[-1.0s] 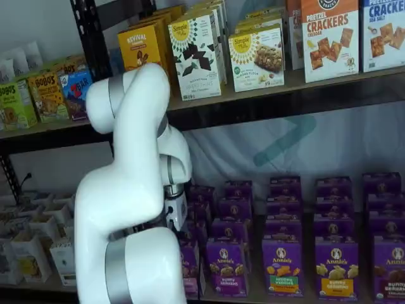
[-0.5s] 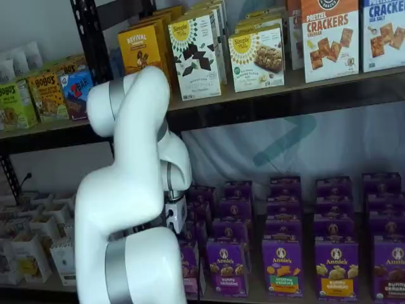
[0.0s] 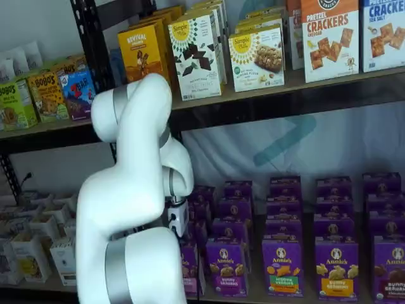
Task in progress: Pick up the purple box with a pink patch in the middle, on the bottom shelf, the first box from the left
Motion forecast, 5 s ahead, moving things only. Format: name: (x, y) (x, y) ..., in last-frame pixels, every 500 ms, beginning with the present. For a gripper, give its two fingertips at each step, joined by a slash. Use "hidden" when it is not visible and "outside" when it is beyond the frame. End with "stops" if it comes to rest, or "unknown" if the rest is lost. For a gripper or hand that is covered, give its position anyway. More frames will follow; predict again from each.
gripper: (178, 252)/(185, 234) (182, 254)/(189, 236) (183, 257)/(190, 239) (184, 259)/(190, 241) (184, 261)/(190, 243) (184, 262)/(190, 246) (184, 261)/(189, 247) (185, 261)/(189, 250) stops

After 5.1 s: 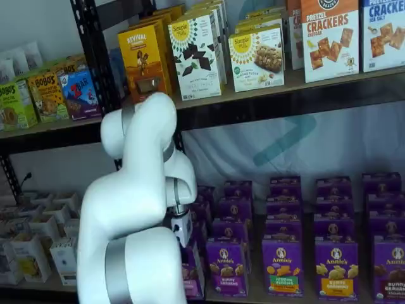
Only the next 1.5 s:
gripper: (185, 259)/(188, 252) (184, 261)/(187, 253) (183, 258)/(186, 251) (181, 250)/(185, 242)

